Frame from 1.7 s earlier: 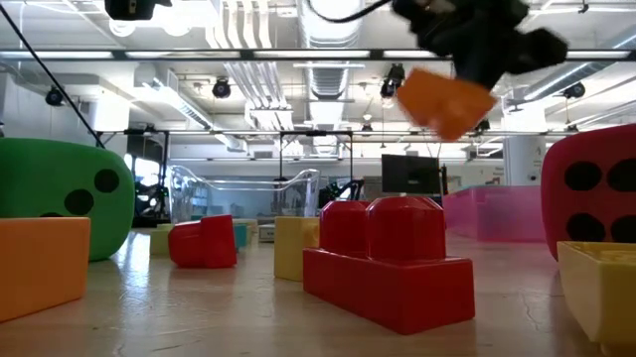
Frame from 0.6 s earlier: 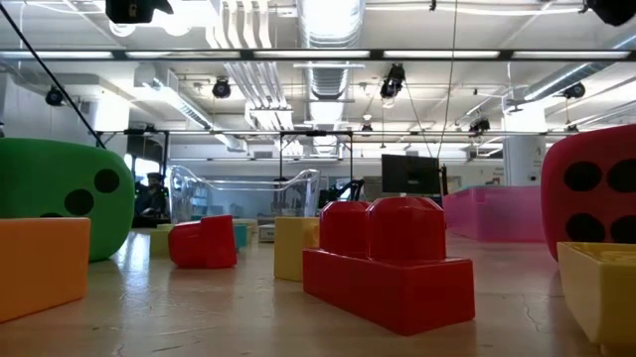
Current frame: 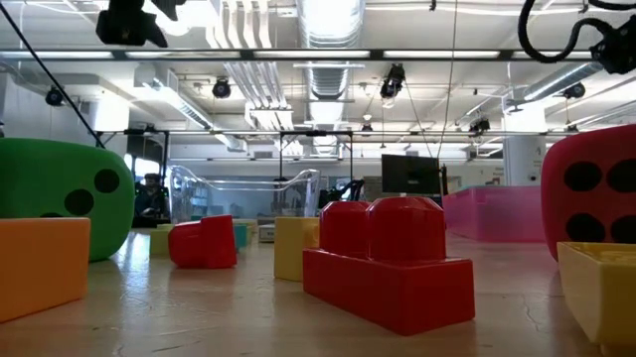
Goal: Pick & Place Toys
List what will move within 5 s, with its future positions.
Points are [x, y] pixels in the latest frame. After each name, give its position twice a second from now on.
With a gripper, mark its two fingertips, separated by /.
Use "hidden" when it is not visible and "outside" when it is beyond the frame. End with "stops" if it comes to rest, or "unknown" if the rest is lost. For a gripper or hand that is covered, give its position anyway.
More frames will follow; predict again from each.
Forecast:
robot's left gripper: [164, 49]/[174, 24] [166, 56]/[177, 32] [167, 54]/[180, 30] [167, 53]/[179, 28] [162, 44]/[170, 15] [162, 42]/[169, 12] [162, 44]/[173, 15] [164, 45]/[173, 16] [154, 5]/outside outside outside
robot's right gripper: outside outside outside outside outside outside [528, 21]/[567, 61] [419, 61]/[484, 104] [316, 132]/[381, 156] [266, 172]/[329, 189] [304, 172]/[370, 178]

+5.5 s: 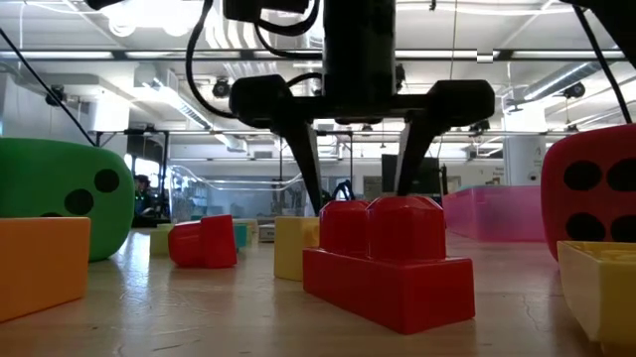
blue toy block: hidden hidden hidden hidden [410, 112] [476, 31] [560, 17] [634, 28] hidden hidden hidden
robot's left gripper: outside outside outside outside outside outside outside outside [183, 3]/outside [187, 3]/outside [191, 3]/outside
robot's right gripper: [325, 211]/[395, 213] [343, 235]/[412, 232] [363, 249]/[399, 247] [358, 225]/[388, 224] [397, 122]/[430, 121] [457, 40]/[494, 43] [556, 20]/[586, 22] outside outside outside outside

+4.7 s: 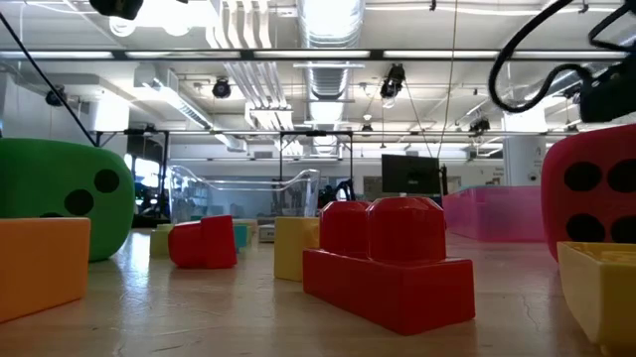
robot's left gripper: [187, 3]/outside outside outside outside [221, 8]/outside [195, 13]/outside outside outside outside stops
robot's right gripper: outside outside outside outside [570, 102]/[631, 115] [441, 60]/[478, 87] [380, 125]/[412, 143] [340, 177]/[368, 181] [344, 215]/[366, 210] [364, 234]/[375, 228] [366, 227]/[371, 222]

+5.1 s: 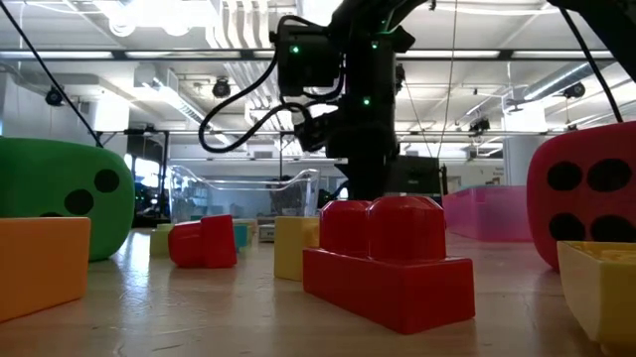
green toy block: hidden hidden hidden hidden hidden hidden [405, 85] [468, 89] [572, 95] [634, 99] hidden
robot's left gripper: outside outside outside outside outside outside outside outside outside [167, 18]/outside [168, 19]/outside
robot's right gripper: [365, 224]/[369, 219] [353, 221]/[350, 216] [354, 223]/[343, 217] [352, 234]/[339, 228] [355, 240]/[349, 235] [351, 209]/[351, 210] [383, 112]/[392, 121] [488, 53]/[498, 65] outside outside outside

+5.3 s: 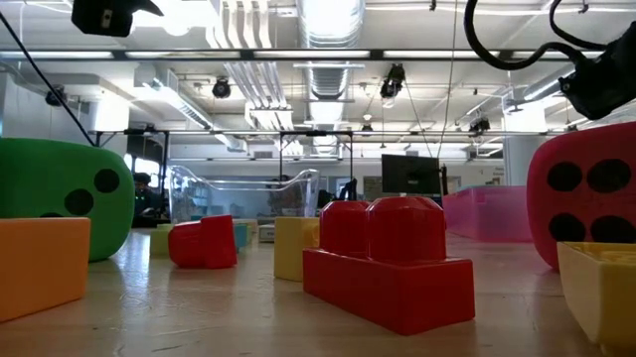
robot's left gripper: [162, 16]/outside [156, 11]/outside [138, 4]/outside [131, 8]/outside stops
robot's right gripper: outside outside outside outside [573, 27]/[597, 78] [517, 60]/[549, 97] [539, 100]/[571, 123] [573, 121]/[601, 138] [582, 132]/[611, 152] [581, 130]/[612, 152] [541, 100]/[587, 145]

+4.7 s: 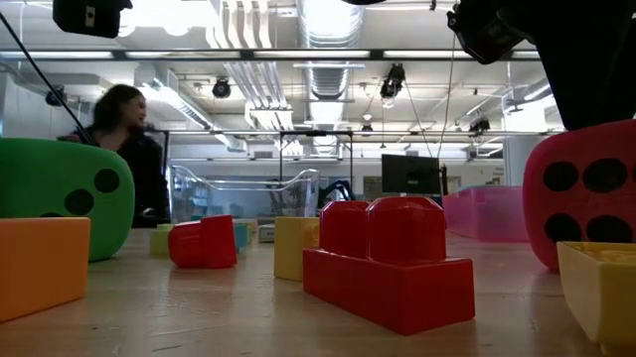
red foam die: [603, 198] [601, 197] [600, 195] [598, 194] [597, 194] [594, 193] [593, 193] [572, 189] [471, 155] [452, 109] [455, 81]
robot's right gripper: [581, 130]/[612, 152] [472, 105]/[529, 149] [474, 110]/[530, 151] [532, 76]/[565, 119] [620, 99]/[612, 160] [599, 130]/[597, 210] [606, 178]/[610, 216] [562, 139]/[568, 183] [471, 107]/[481, 138] [446, 66]/[465, 88] [469, 62]/[488, 75]

